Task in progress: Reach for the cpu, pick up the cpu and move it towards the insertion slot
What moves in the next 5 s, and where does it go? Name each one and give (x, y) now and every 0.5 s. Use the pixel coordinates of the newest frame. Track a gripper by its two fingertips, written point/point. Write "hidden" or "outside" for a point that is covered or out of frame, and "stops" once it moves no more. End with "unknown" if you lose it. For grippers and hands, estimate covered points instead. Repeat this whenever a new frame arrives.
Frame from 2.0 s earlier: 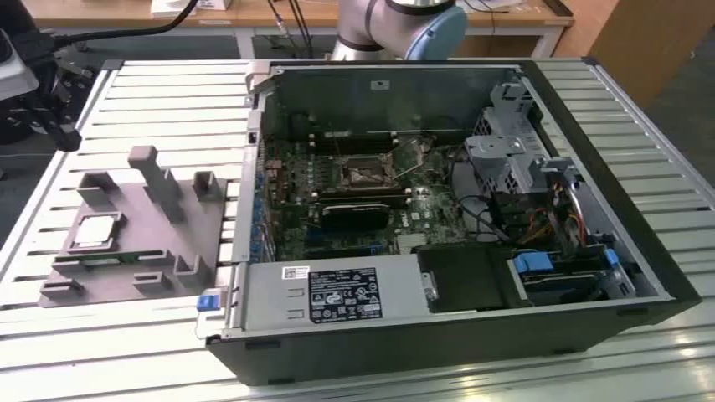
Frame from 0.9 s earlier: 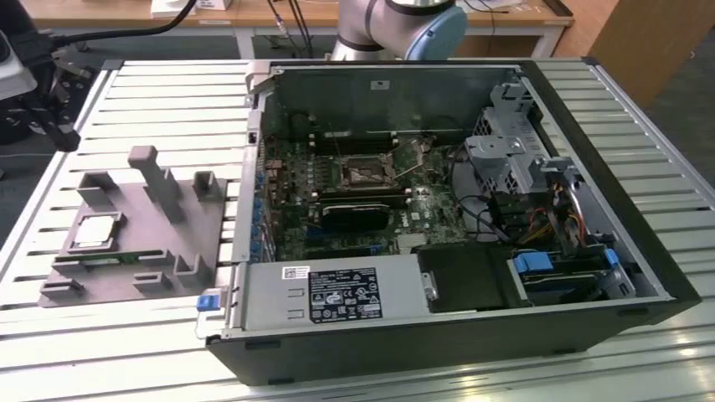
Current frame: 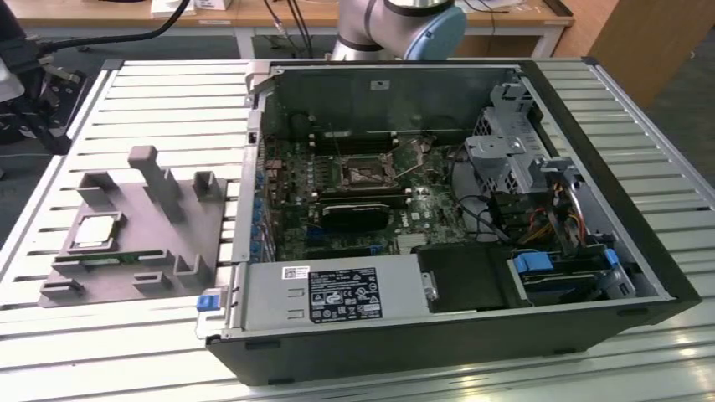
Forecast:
gripper: (73, 149)/(72, 149) (72, 152)/(72, 152) (71, 154)/(70, 154) (70, 156)/(58, 157) (76, 159)/(44, 161) (83, 161)/(35, 164) (88, 163)/(32, 166) (90, 168)/(34, 170) (93, 173)/(38, 175) (96, 178)/(41, 180) (99, 183)/(45, 185)

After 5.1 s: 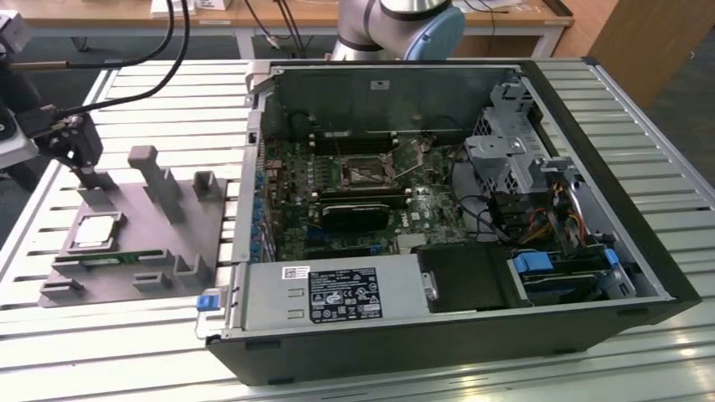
gripper: (100, 184)/(46, 187) (102, 190)/(50, 193) (105, 195)/(53, 199) (107, 199)/(56, 202) (110, 203)/(59, 207) (112, 208)/(62, 212) (115, 212)/(66, 216) (116, 216)/(67, 220) (117, 219)/(69, 223) (118, 221)/(70, 225) (119, 224)/(71, 228)

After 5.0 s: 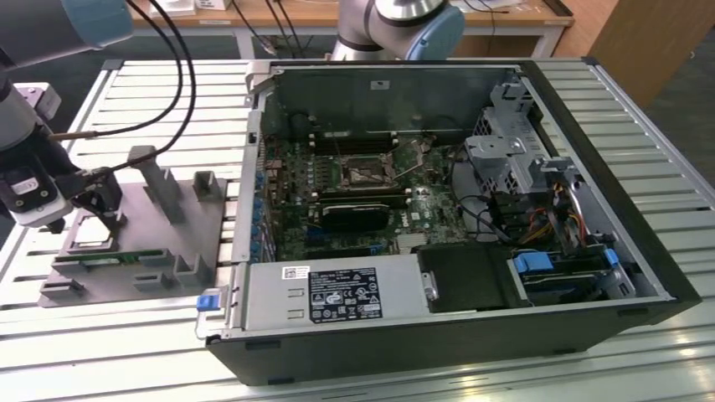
gripper: (119, 224)/(71, 228) (120, 227)/(73, 231) (123, 228)/(77, 232) (123, 229)/(81, 233) (122, 229)/(83, 233) stops

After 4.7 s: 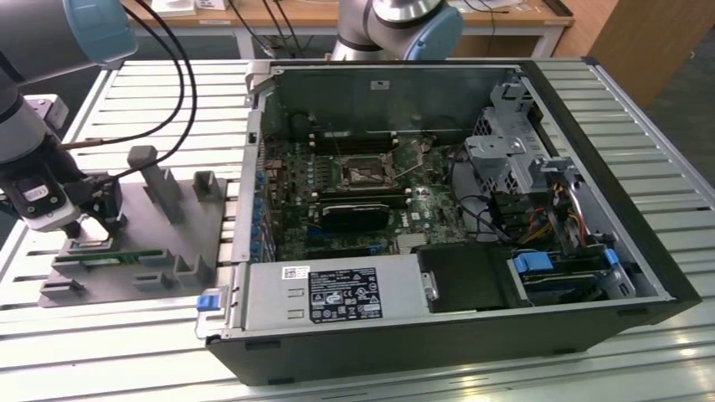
silver CPU chip: (95, 230) (95, 230) (95, 230) (95, 230) (93, 229) (92, 228) (90, 226) (86, 221) (80, 215) (72, 207) (64, 198)
gripper: (119, 229)/(87, 232) (119, 229)/(87, 232) (119, 229)/(86, 232) (121, 228)/(83, 232) (121, 228)/(83, 232) (119, 229)/(85, 233) (118, 227)/(86, 231) (114, 222)/(81, 225) (107, 214)/(73, 217) (101, 206)/(66, 209) (94, 197)/(58, 201)

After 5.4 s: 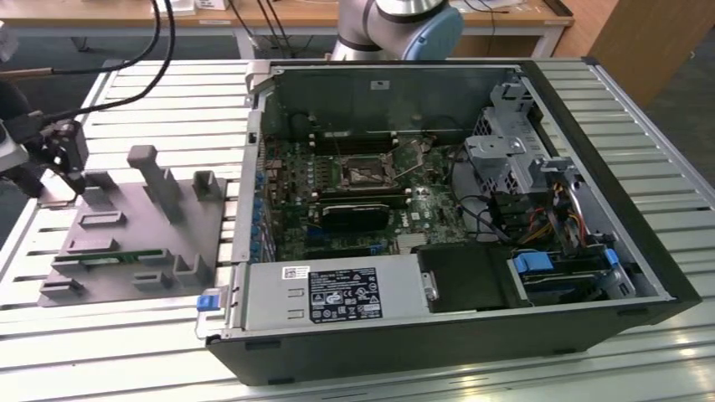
silver CPU chip: (57, 190) (46, 177) (33, 164) (22, 149) (11, 135) (5, 119) (2, 108) (3, 105) (5, 102) (13, 102) (22, 102)
gripper: (88, 189)/(51, 193) (79, 177)/(40, 180) (69, 163)/(29, 166) (60, 149)/(18, 152) (52, 134)/(9, 137) (43, 118)/outside (36, 105)/outside (39, 102)/outside (46, 101)/(1, 103) (52, 100)/(7, 102) (62, 100)/(17, 102)

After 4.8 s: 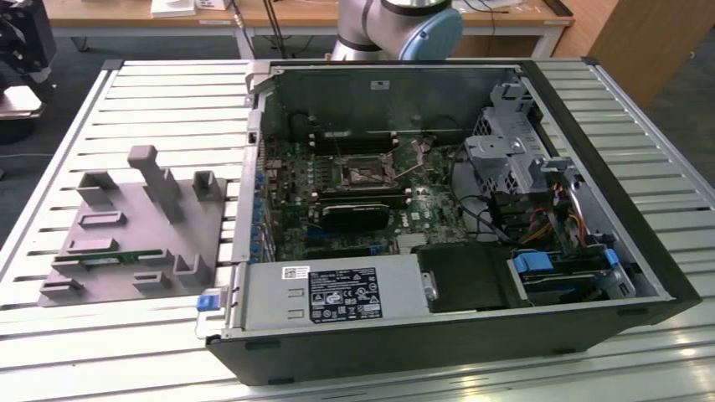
silver CPU chip: (18, 102) (28, 102) (40, 102) (53, 102) (66, 102) (84, 101) (105, 101) (125, 101) (146, 100) (166, 100) (178, 100)
gripper: (57, 100)/(12, 102) (69, 100)/(24, 102) (78, 100)/(34, 102) (89, 101)/(45, 103) (101, 101)/(58, 103) (120, 101)/(77, 103) (140, 101)/(97, 103) (159, 101)/(117, 102) (178, 100)/(137, 102) (197, 100)/(156, 102) (216, 100)/(176, 102)

